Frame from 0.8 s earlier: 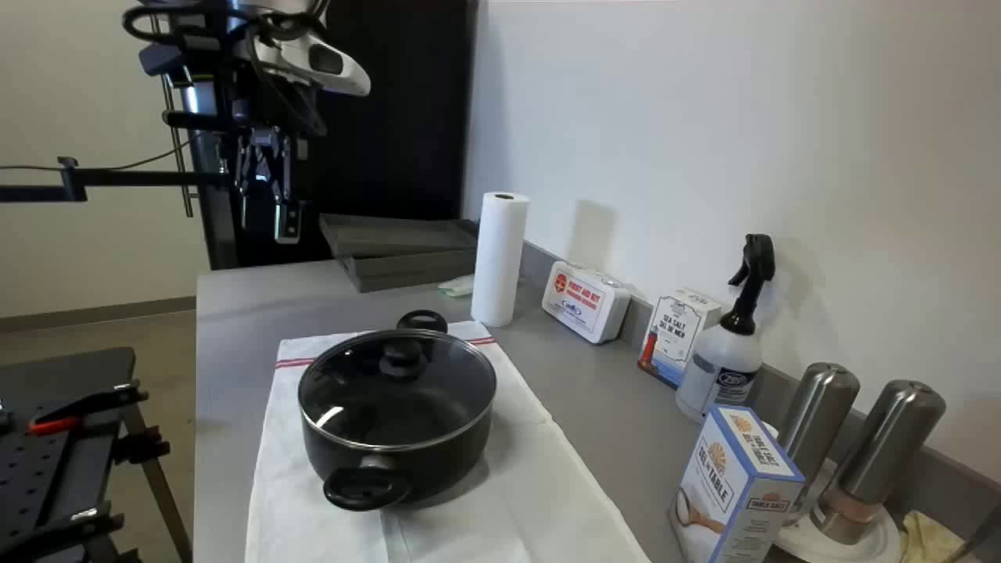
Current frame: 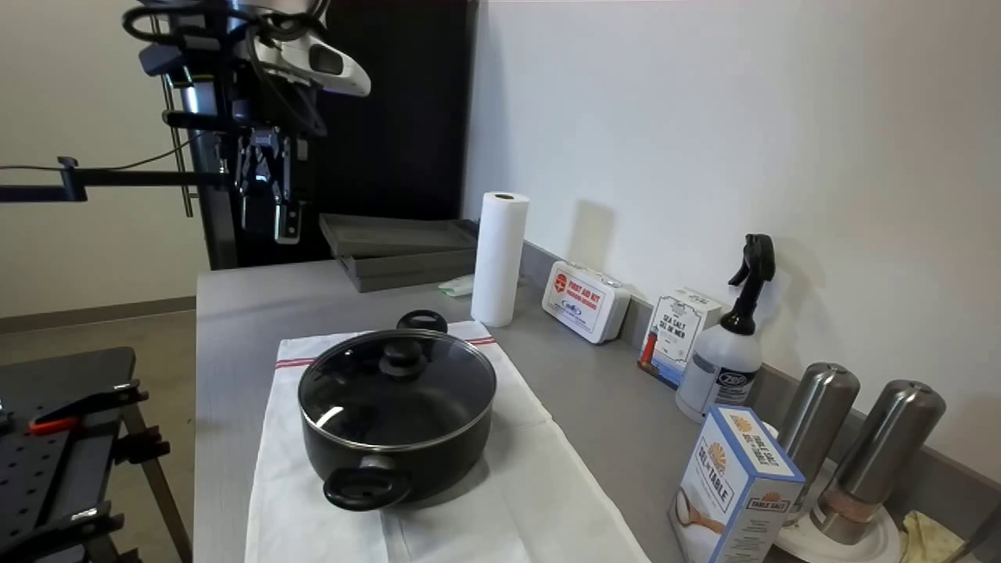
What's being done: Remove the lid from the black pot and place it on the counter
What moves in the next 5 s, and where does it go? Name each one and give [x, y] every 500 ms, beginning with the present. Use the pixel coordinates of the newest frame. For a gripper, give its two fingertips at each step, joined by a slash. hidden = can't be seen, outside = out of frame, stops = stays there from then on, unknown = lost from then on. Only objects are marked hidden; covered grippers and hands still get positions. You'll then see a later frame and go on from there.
glass lid with black knob: [397, 386] [397, 386] [397, 386] [397, 386] [397, 386] [397, 386] [397, 386] [398, 382] [399, 375] [399, 368] [376, 347]
gripper: [288, 244]/[258, 233] [321, 261]/[292, 247] [366, 300]/[338, 278] [392, 329]/[365, 300] [404, 353]/[377, 322] [415, 370]/[389, 336] [423, 377]/[397, 343] [416, 370]/[402, 352] [416, 369]/[402, 351] [417, 347]/[401, 331] [391, 325]/[373, 312]

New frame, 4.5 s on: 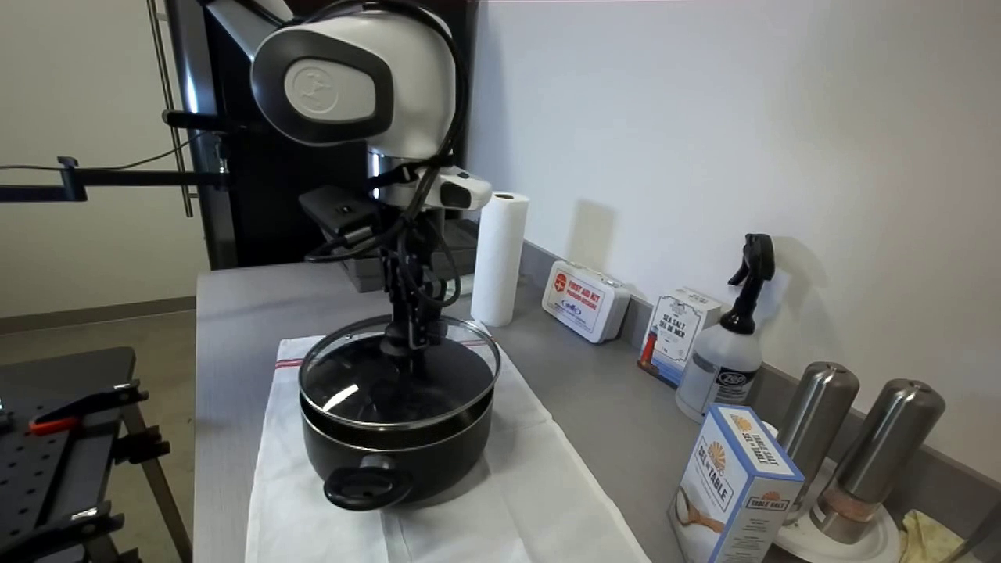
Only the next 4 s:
glass lid with black knob: [400, 369] [377, 348] [355, 327] [333, 309] [336, 320] [339, 331] [342, 341] [347, 346] [350, 350]
gripper: [418, 349]/[402, 333] [392, 327]/[375, 314] [373, 298]/[352, 291] [353, 289]/[330, 284] [350, 290]/[327, 285] [354, 307]/[330, 302] [362, 330]/[339, 325] [365, 335]/[341, 330] [372, 328]/[331, 320]

